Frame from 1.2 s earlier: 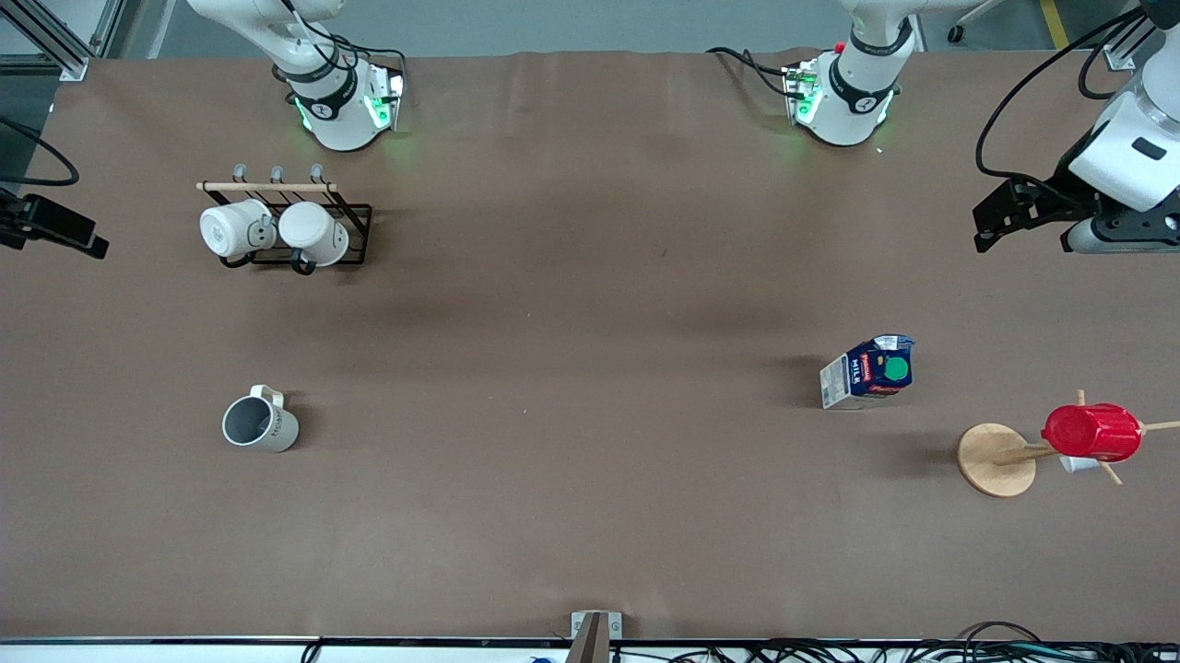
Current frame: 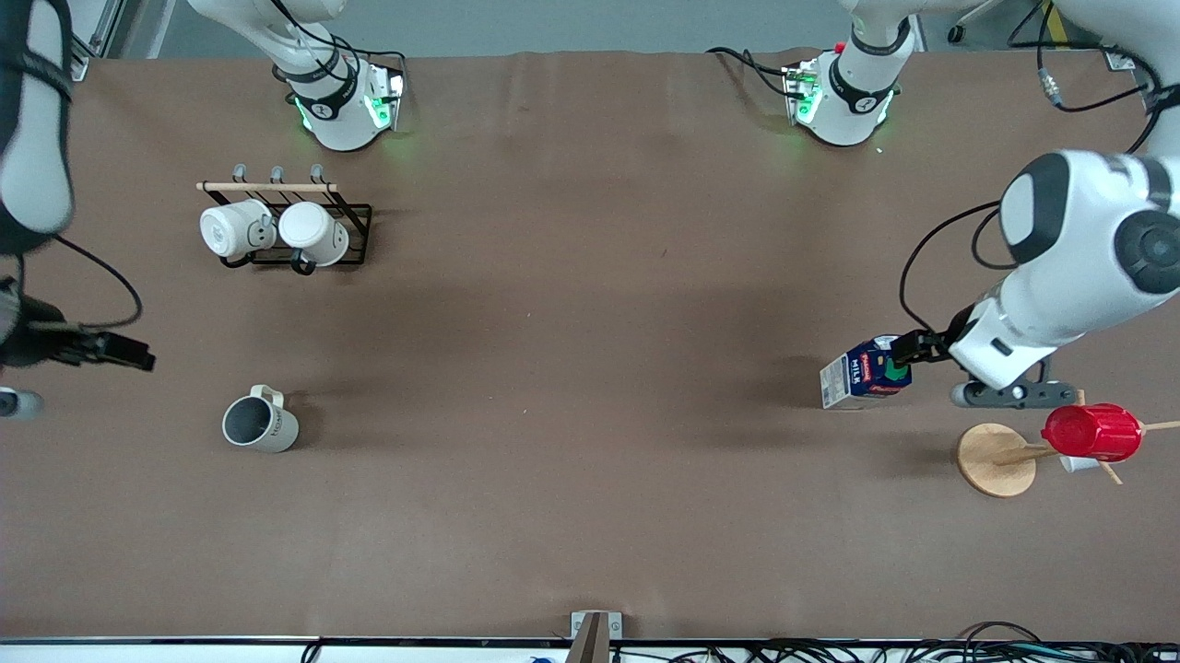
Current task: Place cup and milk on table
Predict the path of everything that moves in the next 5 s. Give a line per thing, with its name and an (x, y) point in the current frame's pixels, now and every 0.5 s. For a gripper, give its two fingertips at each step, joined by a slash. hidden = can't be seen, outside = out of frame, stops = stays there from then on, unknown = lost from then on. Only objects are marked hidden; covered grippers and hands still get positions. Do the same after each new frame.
grey mug: (260, 422) (260, 422) (260, 422) (260, 422) (260, 421) (280, 394) (388, 374) (510, 357) (586, 347) (594, 348) (597, 348)
blue and white milk carton: (867, 374) (867, 374) (868, 374) (878, 379) (874, 384) (818, 375) (777, 369) (738, 363) (706, 360) (682, 362) (659, 358)
robot's left gripper: (897, 365)/(958, 365) (876, 367)/(932, 367) (878, 363)/(915, 363) (886, 370)/(906, 370) (883, 373)/(904, 373) (819, 364)/(840, 362) (773, 353)/(794, 349) (732, 349)/(752, 343) (709, 350)/(728, 343) (679, 353)/(697, 346) (654, 346)/(672, 340)
robot's right gripper: (86, 361)/(151, 366) (152, 405)/(207, 407) (188, 421)/(240, 422) (206, 423)/(255, 424) (231, 423)/(244, 423) (244, 401)/(247, 401) (394, 369)/(397, 369) (529, 353)/(531, 353) (572, 341)/(575, 341) (571, 343)/(586, 346) (519, 336)/(570, 352)

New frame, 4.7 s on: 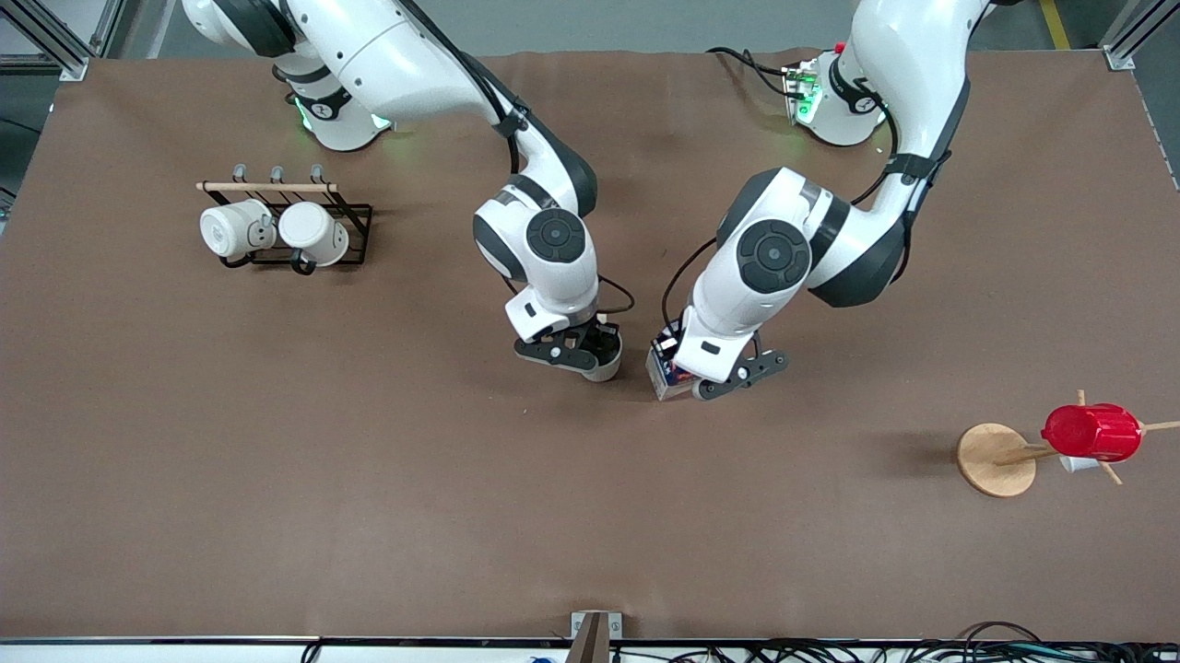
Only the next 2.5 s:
blue and white milk carton: (673, 363) (651, 356) stops
robot's left gripper: (674, 354)/(692, 347) (648, 343)/(668, 337) (639, 343)/(661, 338) (624, 344)/(668, 334) (743, 372)/(805, 355) (920, 311)/(997, 299)
robot's right gripper: (566, 342)/(593, 349) (460, 327)/(515, 347) (217, 295)/(284, 316) (69, 246)/(150, 252) (74, 249)/(154, 254) (64, 249)/(137, 255)

